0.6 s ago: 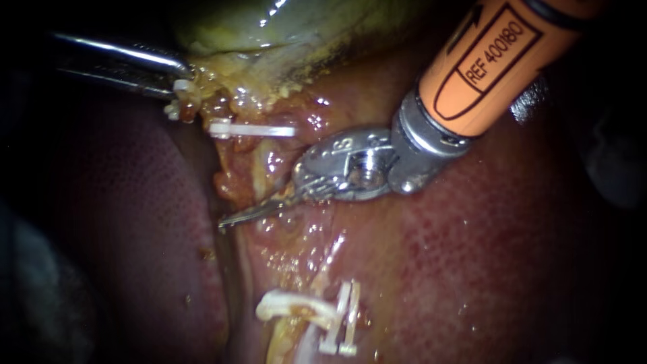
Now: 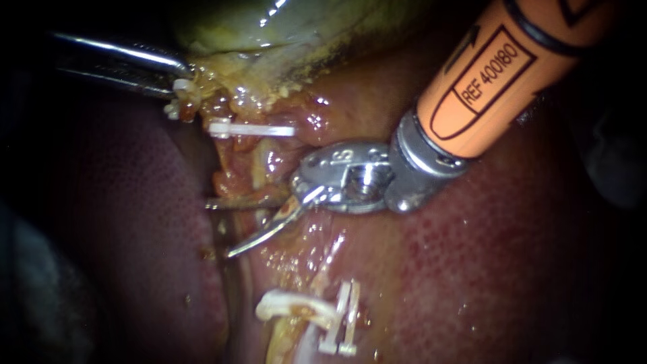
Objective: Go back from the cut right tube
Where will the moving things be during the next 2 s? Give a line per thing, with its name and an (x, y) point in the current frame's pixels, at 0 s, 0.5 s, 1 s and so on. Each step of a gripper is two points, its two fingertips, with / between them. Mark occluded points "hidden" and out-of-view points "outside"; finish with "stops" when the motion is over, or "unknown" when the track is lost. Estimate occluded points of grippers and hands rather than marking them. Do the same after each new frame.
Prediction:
green gallbladder: (295, 36) (295, 36) (298, 39) (305, 49) (311, 59)
left gripper (grasping forceps): (194, 73)/(182, 97) (194, 74)/(182, 98) (205, 77)/(192, 102) (240, 100)/(227, 124) (269, 126)/(257, 148)
right gripper (curved scissors): (205, 206)/(227, 255) (298, 200)/(303, 268) (390, 181)/(391, 249) (421, 173)/(421, 241) (421, 173)/(421, 241)

